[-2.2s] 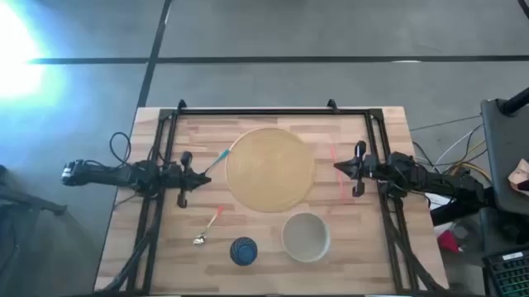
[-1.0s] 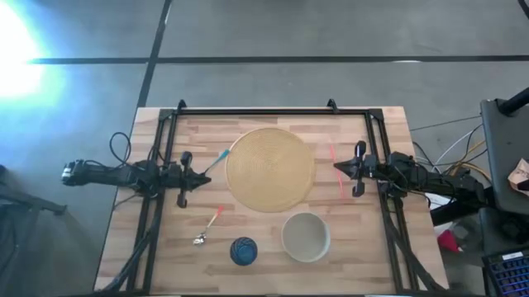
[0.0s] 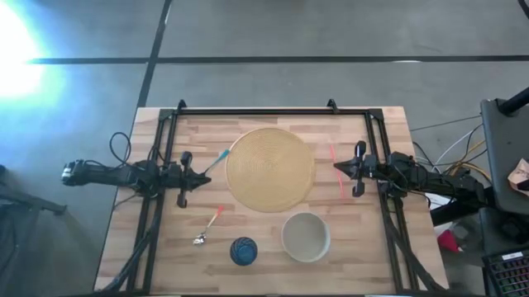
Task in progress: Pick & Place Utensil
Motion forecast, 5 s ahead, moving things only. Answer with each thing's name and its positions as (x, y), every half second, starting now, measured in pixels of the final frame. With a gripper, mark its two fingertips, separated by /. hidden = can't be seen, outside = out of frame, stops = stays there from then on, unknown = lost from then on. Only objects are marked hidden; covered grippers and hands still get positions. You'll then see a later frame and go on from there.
robot's left gripper: (211, 182)/(211, 182) (211, 182)/(211, 182) (211, 182)/(211, 182) (211, 182)/(211, 182) (211, 182)/(211, 182) (211, 182)/(211, 182) (211, 180)/(211, 180) (211, 179)/(211, 179) (207, 168)/(207, 169) stops
robot's right gripper: (334, 166)/(334, 166) (334, 165)/(334, 165) (334, 166)/(334, 166) (334, 166)/(334, 166) (334, 166)/(334, 166) (334, 165)/(334, 165) (334, 165)/(334, 165) (334, 167)/(334, 161) (339, 163)/(339, 152) (332, 159)/(333, 148) (325, 187)/(322, 175)

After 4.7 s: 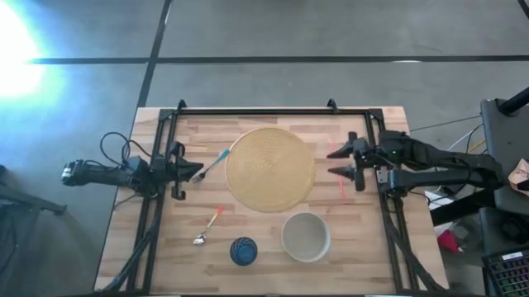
white bowl: (306, 237) (306, 237) (306, 237) (306, 237) (306, 237) (306, 237) (306, 236) (307, 234) (308, 232) (296, 192) (285, 145)
robot's right gripper: (327, 171)/(326, 159) (325, 198)/(321, 186) (320, 207)/(316, 194) (316, 218)/(313, 206) (311, 219)/(308, 207) (309, 220)/(307, 209) (307, 220)/(305, 210) (306, 219)/(306, 216) (305, 212)/(305, 212) (301, 173)/(301, 173) (299, 125)/(299, 125)

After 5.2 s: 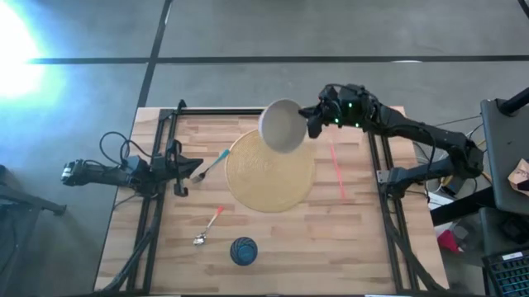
white bowl: (283, 126) (277, 131) (275, 152) (272, 165) (268, 171) stops
robot's left gripper: (205, 162)/(205, 162) (205, 162)/(205, 162) (205, 162)/(205, 162) (205, 162)/(205, 162) (205, 162)/(205, 162) (205, 162)/(205, 162) (205, 162)/(205, 162) (205, 161)/(206, 164) (202, 155)/(204, 164) (211, 156)/(212, 165) (223, 157)/(225, 167)
robot's right gripper: (299, 111)/(299, 111) (292, 117)/(292, 116) (286, 140)/(286, 140) (283, 149)/(283, 149) (276, 155)/(276, 155) (276, 156)/(277, 155) (276, 158)/(278, 154) (284, 155)/(286, 149) (295, 166)/(295, 160) (305, 170)/(304, 164) (306, 169)/(305, 163)

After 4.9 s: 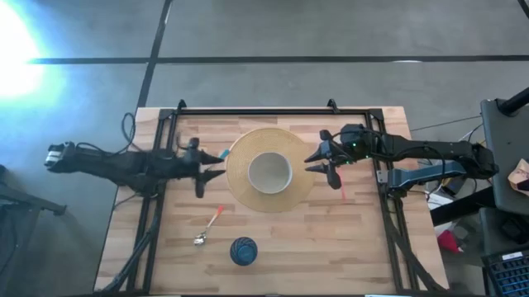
blue glass cup: (243, 251) (243, 251) (243, 251) (243, 251) (243, 251) (243, 251) (243, 251) (242, 250) (241, 249) (239, 246) (236, 219)
robot's left gripper: (223, 159)/(224, 168) (227, 168)/(228, 177) (229, 193)/(229, 202) (233, 211)/(233, 221) (238, 224)/(239, 234) (241, 230)/(241, 240) (243, 232)/(244, 242) (243, 233)/(244, 243) (243, 236)/(243, 240) (241, 237)/(241, 237) (237, 208)/(237, 208)

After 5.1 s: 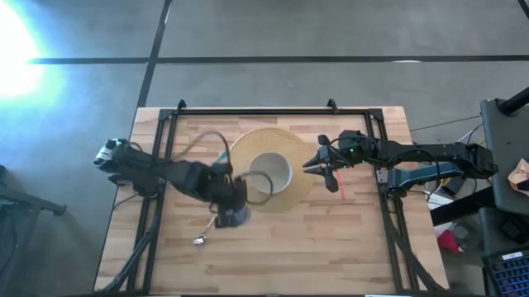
blue glass cup: (236, 212) (236, 168) (234, 130) (231, 120) (237, 131) (238, 140) stops
robot's left gripper: (236, 197)/(236, 197) (229, 152)/(229, 152) (224, 118)/(224, 118) (223, 114)/(223, 114) (231, 124)/(231, 124) (233, 134)/(233, 134) (233, 135)/(233, 135) (231, 134)/(232, 134) (231, 135)/(231, 136) stops

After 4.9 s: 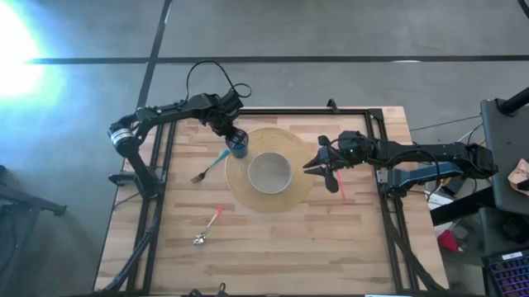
robot's left gripper: (229, 135)/(234, 138) (228, 131)/(234, 134) (224, 121)/(229, 125) (225, 123)/(230, 128) (243, 142)/(246, 149) (251, 155)/(253, 163) stops
robot's right gripper: (304, 172)/(304, 168) (304, 172)/(304, 169) (304, 172)/(304, 168) (312, 173)/(312, 171) (329, 163)/(329, 161) (343, 169)/(344, 168) (342, 173)/(344, 171) (341, 177)/(342, 175) (343, 181)/(344, 179) (339, 184)/(343, 179) (338, 186)/(343, 181)

